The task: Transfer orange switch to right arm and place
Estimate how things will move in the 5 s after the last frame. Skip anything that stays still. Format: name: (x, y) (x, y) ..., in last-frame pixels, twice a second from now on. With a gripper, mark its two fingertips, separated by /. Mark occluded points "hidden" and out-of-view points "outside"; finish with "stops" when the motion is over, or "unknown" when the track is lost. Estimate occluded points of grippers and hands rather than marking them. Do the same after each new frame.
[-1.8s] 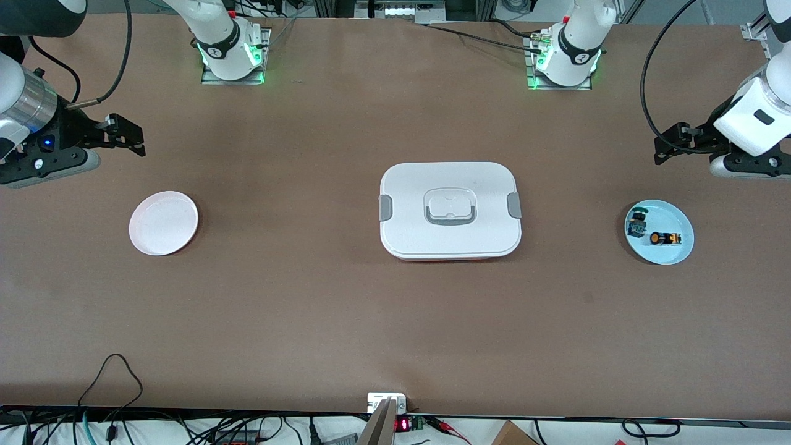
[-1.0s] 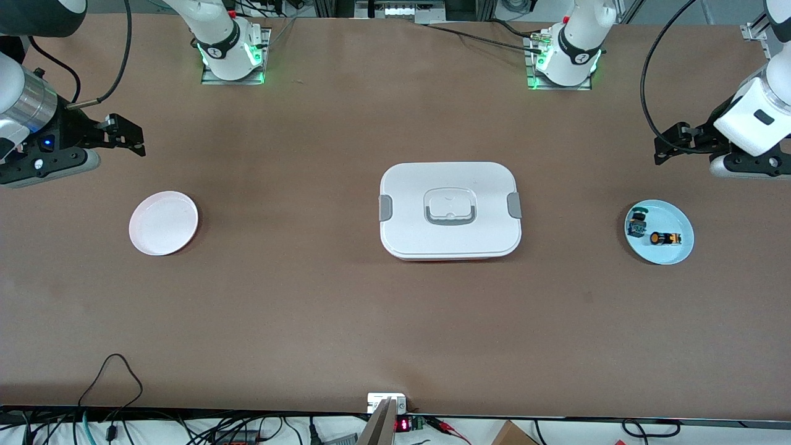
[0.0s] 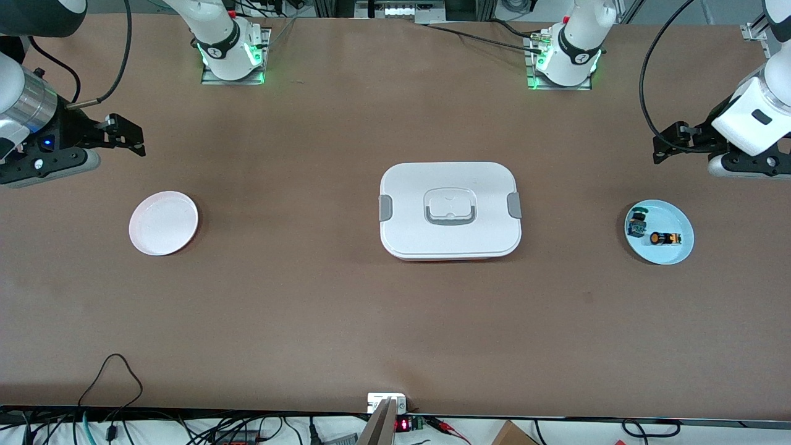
orange and black switch: (665, 239) (665, 239) (665, 239) (665, 239) (665, 239) (665, 239) (665, 239) (665, 239) (665, 239) (661, 235) (653, 227)
robot's left gripper: (656, 159)/(706, 162) (655, 159)/(705, 161) (658, 169)/(707, 169) (703, 181)/(747, 182) (688, 224)/(726, 223) (678, 234)/(714, 235) (668, 237)/(702, 237) (661, 238)/(694, 237) (654, 239)/(685, 239) (652, 238)/(678, 237) (649, 236)/(669, 235)

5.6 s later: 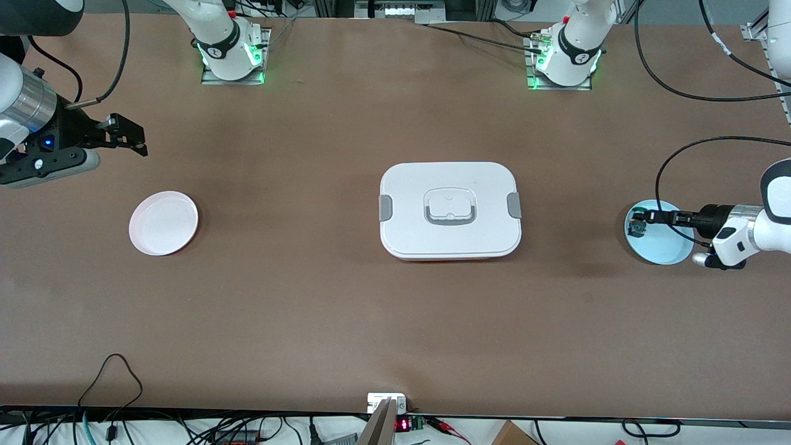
orange and black switch: (641, 216) (595, 206) (544, 196) (498, 199) (452, 205) (425, 205) (418, 204) stops
robot's left gripper: (644, 215)/(663, 217) (586, 205)/(599, 214) (539, 187)/(542, 201) (491, 184)/(490, 214) (452, 185)/(448, 222) (410, 188)/(411, 223) stops
robot's right gripper: (95, 165)/(143, 152) (95, 165)/(143, 152) (95, 165)/(143, 152) (94, 172)/(142, 160) (134, 192)/(177, 178) (207, 185)/(237, 165) (283, 186)/(288, 168) (348, 210)/(342, 192) (395, 218)/(390, 201) (413, 214)/(410, 198) (420, 211)/(419, 201)

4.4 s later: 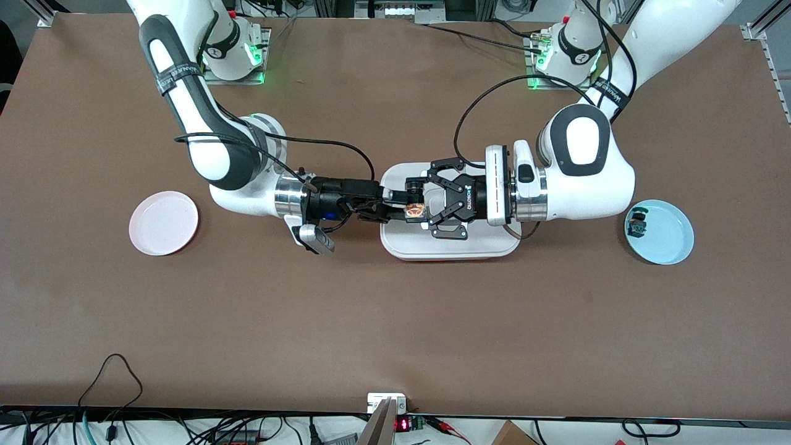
orange and black switch: (414, 200) (414, 200) (414, 200) (414, 201) (409, 206) (381, 211) (328, 204) (269, 189) (211, 176) (159, 183) (141, 195)
robot's left gripper: (407, 184)/(407, 220) (406, 184)/(407, 220) (407, 185)/(407, 221) (410, 179)/(411, 226) (411, 178)/(412, 226) (426, 166)/(423, 215) (454, 154)/(451, 199) (494, 153)/(505, 191) (554, 171)/(584, 200) (600, 174)/(641, 195) (657, 186)/(709, 192)
robot's right gripper: (412, 213)/(409, 198) (420, 212)/(418, 200) (421, 211)/(420, 206) (421, 212)/(420, 206) (416, 217)/(415, 210) (394, 222)/(394, 216) (341, 214)/(339, 207) (272, 195)/(270, 187) (218, 185)/(221, 177) (162, 190)/(172, 182) (133, 204)/(145, 199)

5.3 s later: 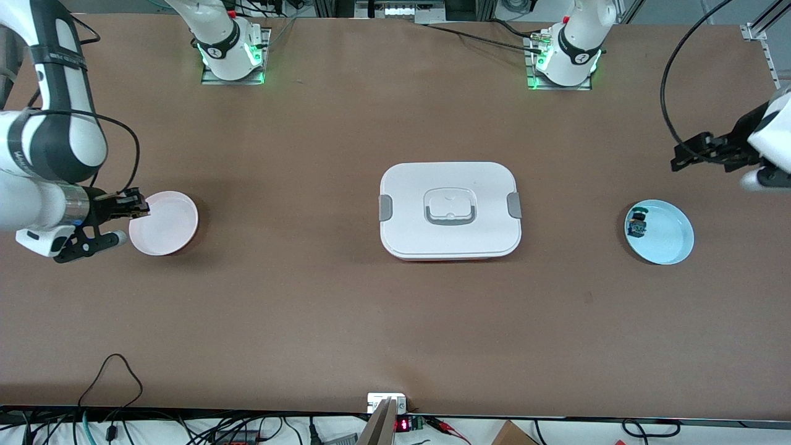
orange and black switch: (136, 203) (158, 216) (164, 216) (170, 216) stops
robot's left gripper: (674, 166)/(723, 167) (668, 150)/(719, 152) stops
robot's right gripper: (132, 212)/(145, 208) (153, 225)/(165, 222) (159, 229)/(171, 226) (166, 226)/(177, 223) (167, 225)/(179, 222) (167, 224)/(179, 221) (149, 229)/(181, 222) (116, 243)/(152, 236) (130, 222)/(170, 217) (123, 163)/(168, 158) (91, 129)/(140, 124)

